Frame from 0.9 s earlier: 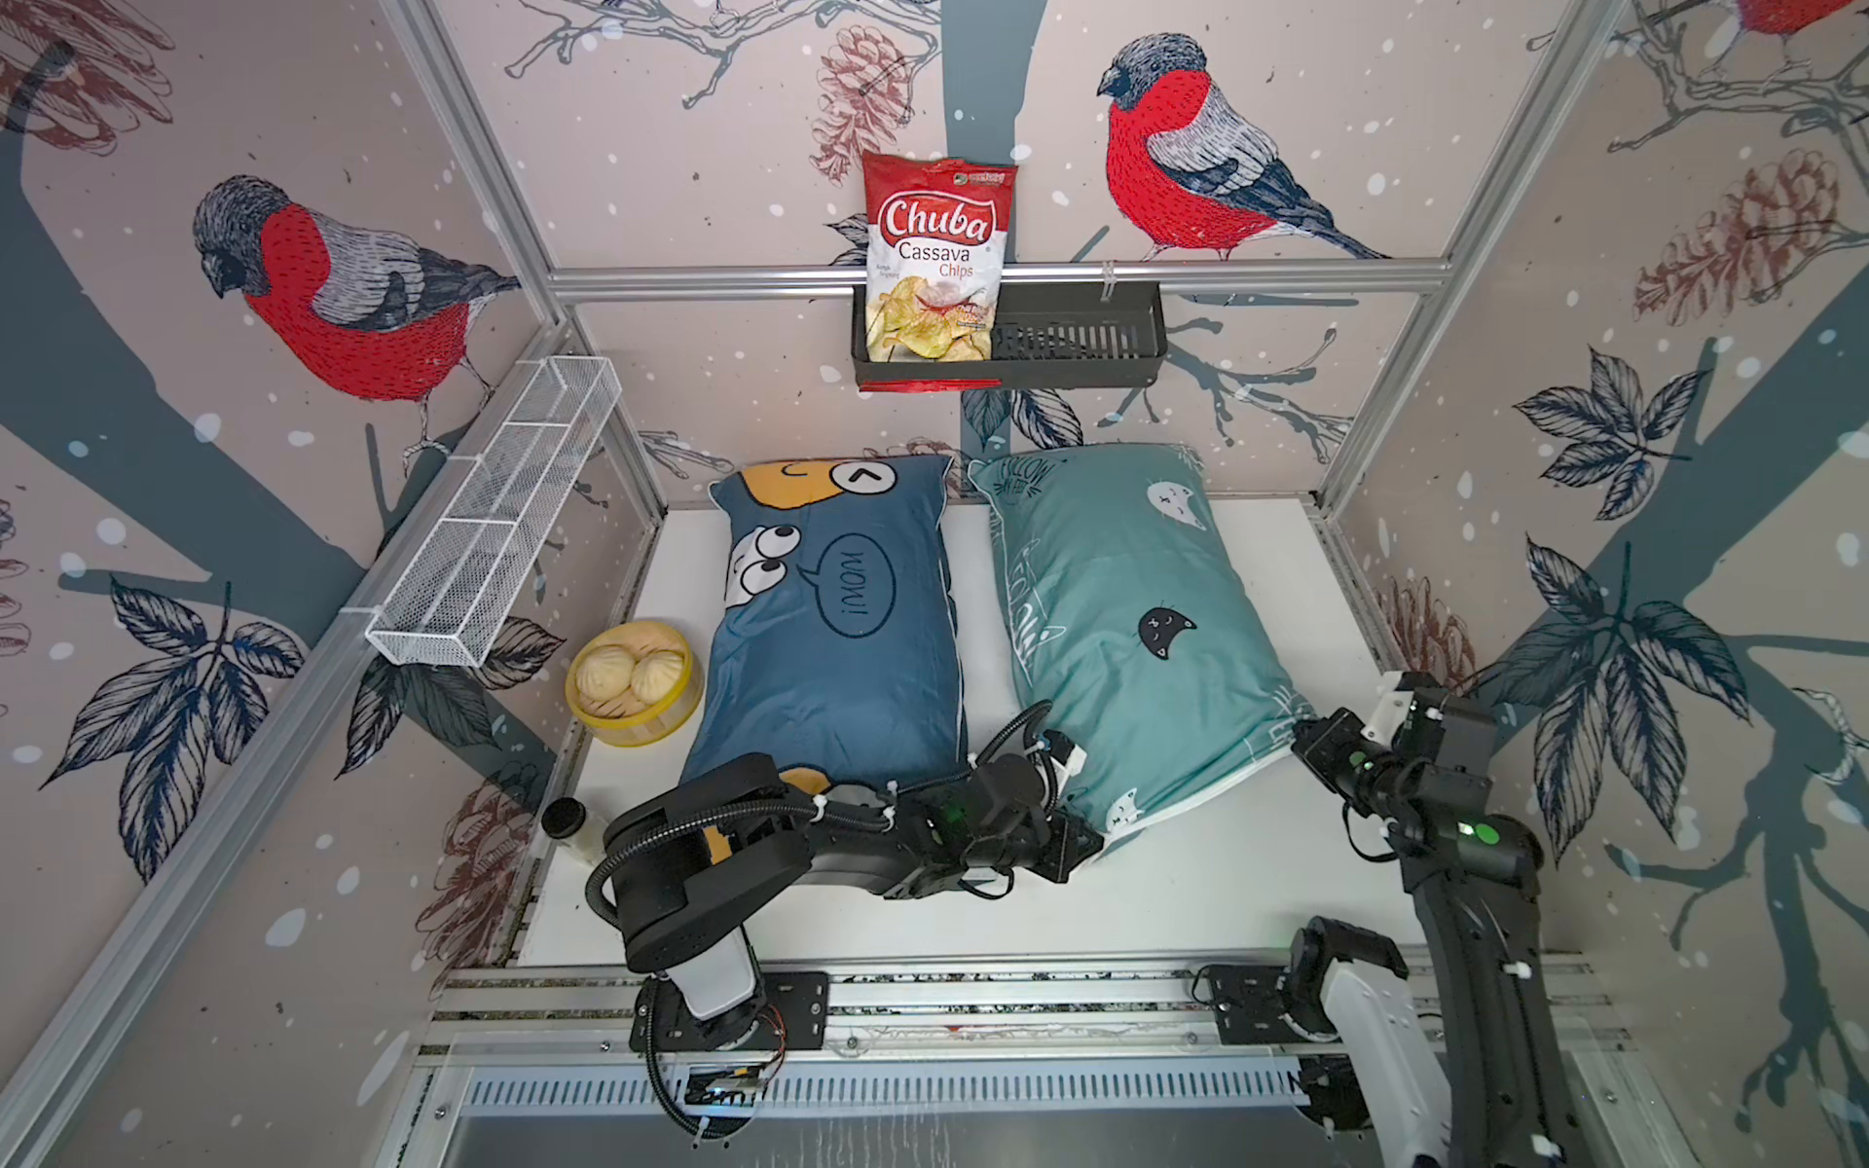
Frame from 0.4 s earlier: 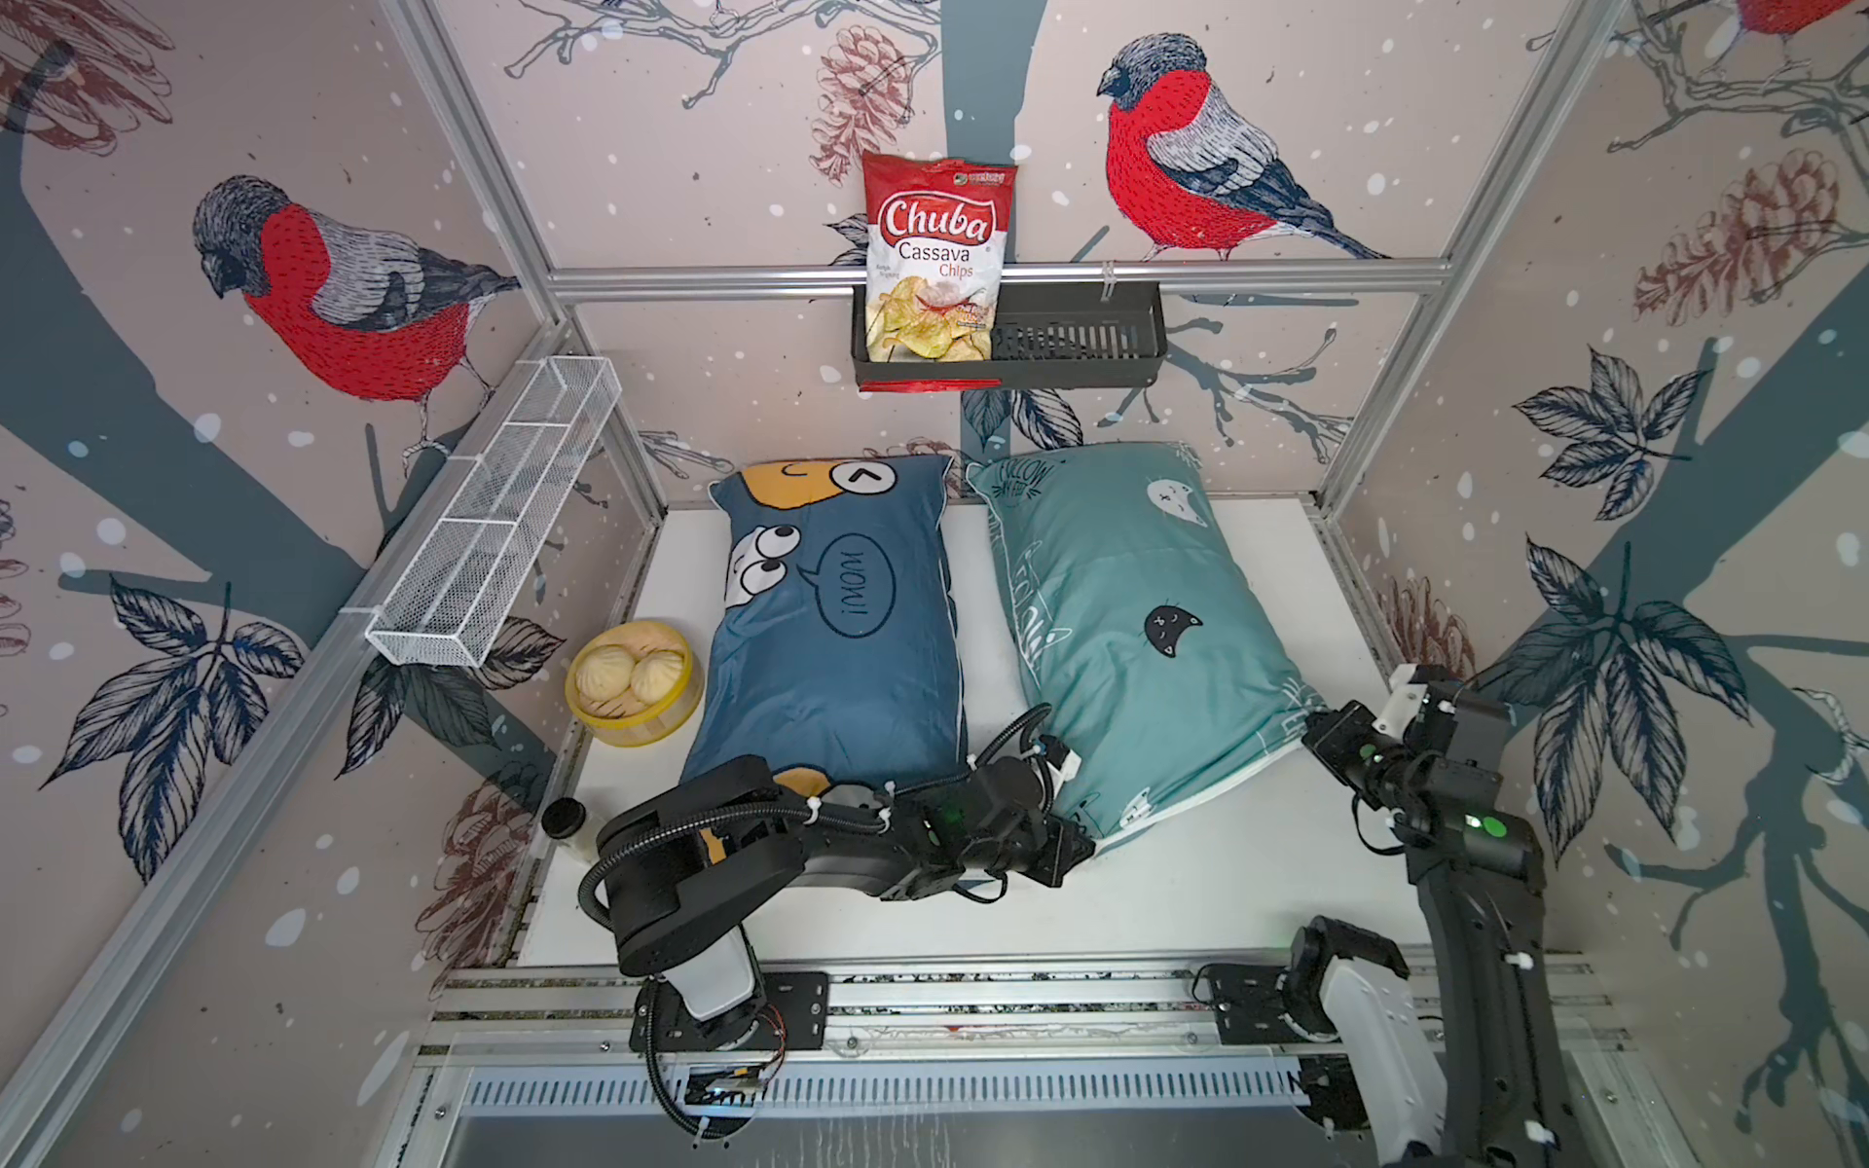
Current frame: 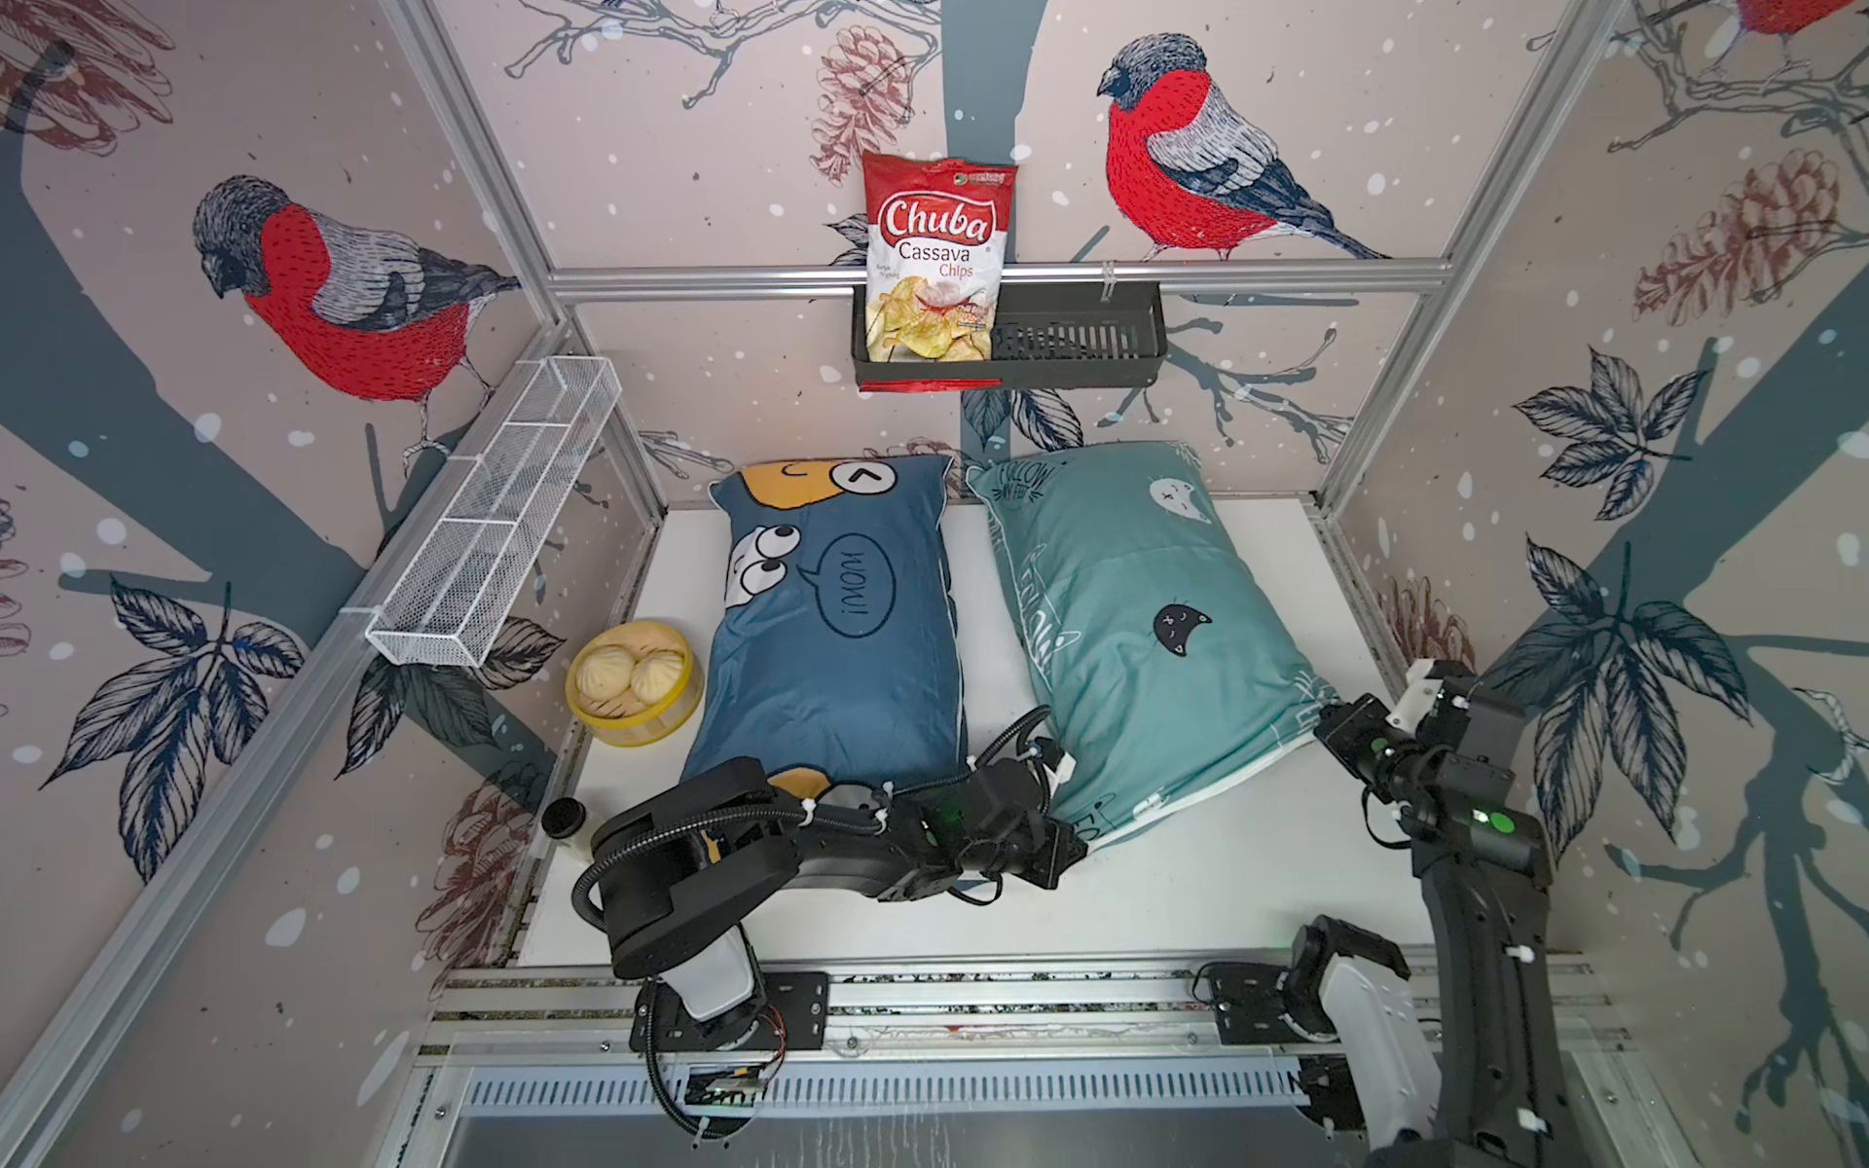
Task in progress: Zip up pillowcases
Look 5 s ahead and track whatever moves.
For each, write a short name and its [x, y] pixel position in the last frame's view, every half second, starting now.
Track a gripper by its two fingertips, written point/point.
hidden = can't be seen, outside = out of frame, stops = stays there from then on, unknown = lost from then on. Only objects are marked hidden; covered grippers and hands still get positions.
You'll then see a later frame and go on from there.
teal cat-print pillow: [1148, 628] [1155, 628] [1163, 628] [1179, 646] [1183, 651] [1157, 656] [1111, 641] stops
blue cartoon pillow: [835, 675] [835, 675] [835, 675] [835, 675] [835, 675] [837, 675] [859, 663] [867, 660] stops
robot's left gripper: [1084, 852]/[1086, 852] [1077, 853]/[1079, 853] [1068, 860]/[1069, 860] [1047, 795]/[1110, 820] [872, 645]/[947, 653] [759, 634]/[828, 618] [826, 621]/[889, 610] [808, 594]/[878, 583] [689, 657]/[760, 634] [697, 654]/[767, 634] [707, 666]/[779, 651]
robot's right gripper: [1326, 709]/[1328, 711] [1341, 707]/[1343, 710] [1366, 704]/[1368, 706] [1368, 646]/[1419, 705] [1301, 573]/[1353, 620] [1215, 606]/[1262, 638] [1114, 615]/[1160, 634] [1198, 578]/[1256, 603] [1273, 635]/[1341, 672] [1247, 653]/[1316, 683] [1260, 655]/[1333, 682]

